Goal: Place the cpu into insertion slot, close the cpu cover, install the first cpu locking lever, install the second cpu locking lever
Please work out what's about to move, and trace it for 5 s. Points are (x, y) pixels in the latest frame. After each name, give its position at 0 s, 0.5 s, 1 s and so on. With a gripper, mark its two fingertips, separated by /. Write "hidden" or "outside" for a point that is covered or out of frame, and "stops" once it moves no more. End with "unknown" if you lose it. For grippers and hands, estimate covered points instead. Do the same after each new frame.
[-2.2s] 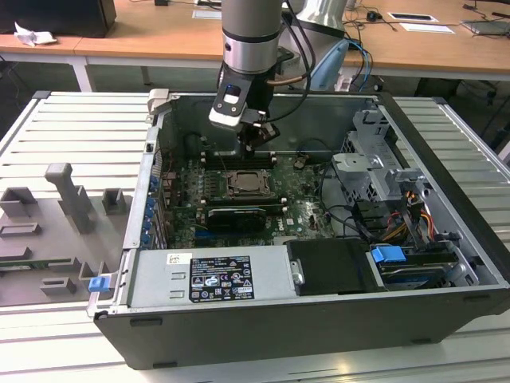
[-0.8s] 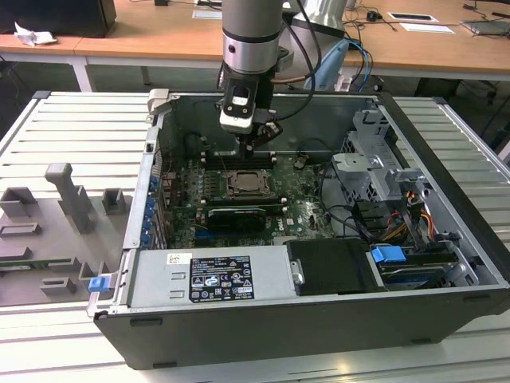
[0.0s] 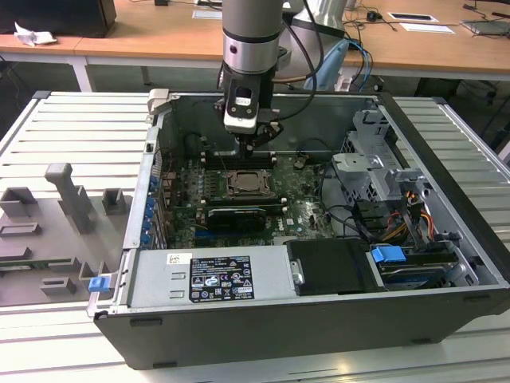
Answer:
gripper: (246, 159)/(246, 159) (246, 159)/(245, 159) (245, 159)/(245, 159) (245, 159)/(245, 159) (245, 159)/(244, 159) (244, 159)/(244, 159) (243, 159)/(243, 159) (241, 159)/(240, 159) (240, 160)/(239, 160) (239, 160)/(238, 160) (233, 160)/(232, 160)

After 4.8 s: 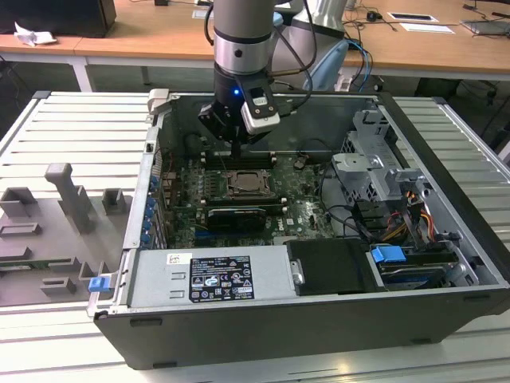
gripper: (235, 160)/(234, 160) (232, 160)/(232, 160) (232, 160)/(231, 160) (231, 160)/(230, 160) (228, 160)/(228, 160) (226, 160)/(226, 160) (225, 160)/(224, 160) (224, 160)/(223, 160) (223, 160)/(222, 160) stops

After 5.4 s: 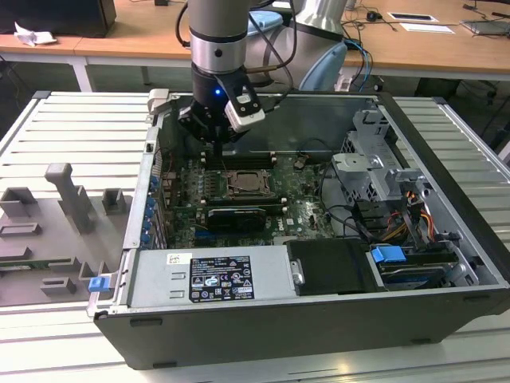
gripper: (218, 160)/(218, 160) (216, 160)/(215, 160) (211, 160)/(211, 160) (211, 157)/(211, 157) (209, 156)/(208, 156) (209, 155)/(208, 155) (209, 153)/(208, 153) (211, 152)/(211, 152) (216, 151)/(216, 151) (218, 152)/(218, 152) (220, 152)/(220, 152)

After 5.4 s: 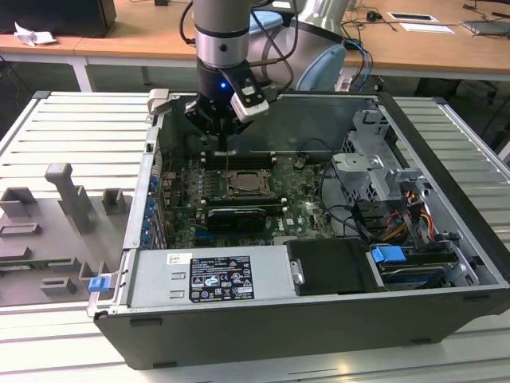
metal cpu locking lever: (227, 163) (232, 163) (238, 163) (243, 164) stops
gripper: (223, 152)/(222, 152) (224, 152)/(224, 152) (225, 152)/(225, 152) (225, 153)/(225, 153) (226, 153)/(225, 153) (228, 153)/(228, 153) (229, 154)/(229, 154) (230, 154)/(229, 154) (230, 154)/(230, 154) (231, 155)/(231, 155) (234, 156)/(233, 156)

